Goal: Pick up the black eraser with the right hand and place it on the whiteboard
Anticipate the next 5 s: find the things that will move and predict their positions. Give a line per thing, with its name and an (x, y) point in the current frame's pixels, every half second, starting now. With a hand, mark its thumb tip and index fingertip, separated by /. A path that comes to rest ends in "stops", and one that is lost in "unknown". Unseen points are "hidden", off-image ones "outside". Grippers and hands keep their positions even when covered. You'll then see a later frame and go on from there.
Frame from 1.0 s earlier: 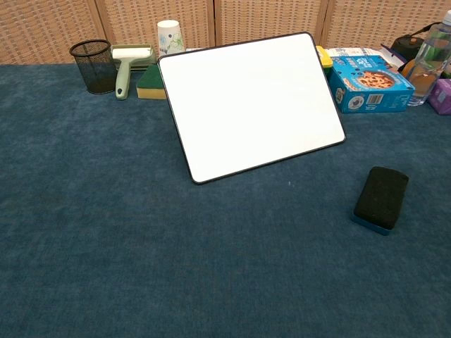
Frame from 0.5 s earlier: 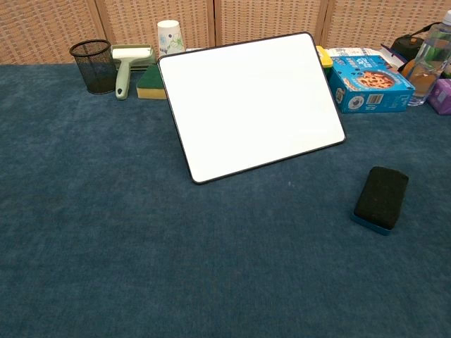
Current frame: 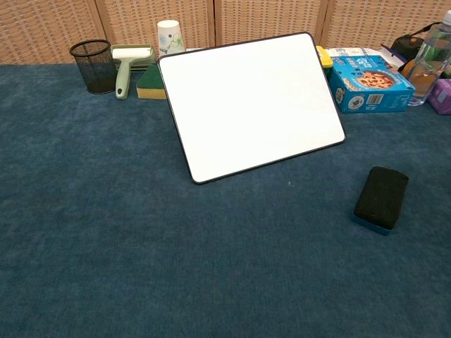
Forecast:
black eraser with blue base: (381, 200) (381, 200) (381, 200) (380, 200) (378, 189) (371, 139) (328, 95) (309, 66) (296, 77) (298, 86) (308, 97)
silver five-fingered robot hand: outside (450, 210)/(391, 156) (414, 222)/(359, 176) (394, 221)/(363, 189) (387, 208)/(372, 183) (374, 157)/(369, 131) (323, 112)/(323, 87) (301, 82)/(304, 61) (289, 93)/(290, 71) (289, 101)/(287, 63) (299, 105)/(292, 28)

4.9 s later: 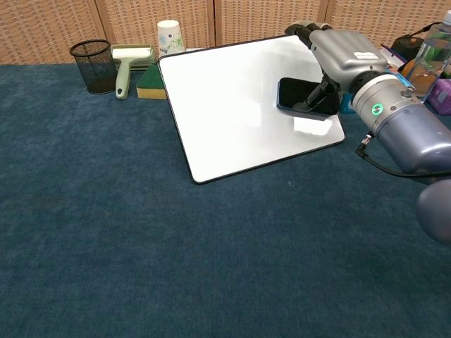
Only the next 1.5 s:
silver five-fingered robot hand: (295, 107)/(286, 32) (319, 95)/(315, 12) (334, 87)/(333, 0) outside

